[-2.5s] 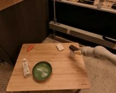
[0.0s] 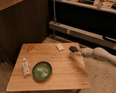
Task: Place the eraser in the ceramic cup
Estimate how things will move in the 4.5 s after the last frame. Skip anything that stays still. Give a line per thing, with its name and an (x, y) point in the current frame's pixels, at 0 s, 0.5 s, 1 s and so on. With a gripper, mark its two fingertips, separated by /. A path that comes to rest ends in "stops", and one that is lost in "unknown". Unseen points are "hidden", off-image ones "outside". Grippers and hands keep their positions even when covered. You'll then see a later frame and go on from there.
black eraser: (74, 49) (74, 49) (74, 49) (73, 49) (73, 48) (73, 46) (73, 45) stops
robot's right gripper: (75, 51)/(77, 49) (75, 52)/(77, 50) (75, 52)/(77, 50) (76, 51)/(76, 50) (75, 49)/(76, 49) (76, 47)/(76, 46) (75, 46)/(76, 46) (75, 46)/(76, 46) (74, 47)/(77, 44) (73, 49)/(79, 42)

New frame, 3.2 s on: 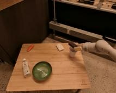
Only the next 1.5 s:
robot's right gripper: (76, 46)/(76, 46) (75, 46)/(76, 45) (73, 48)/(79, 42) (73, 49)/(79, 42)

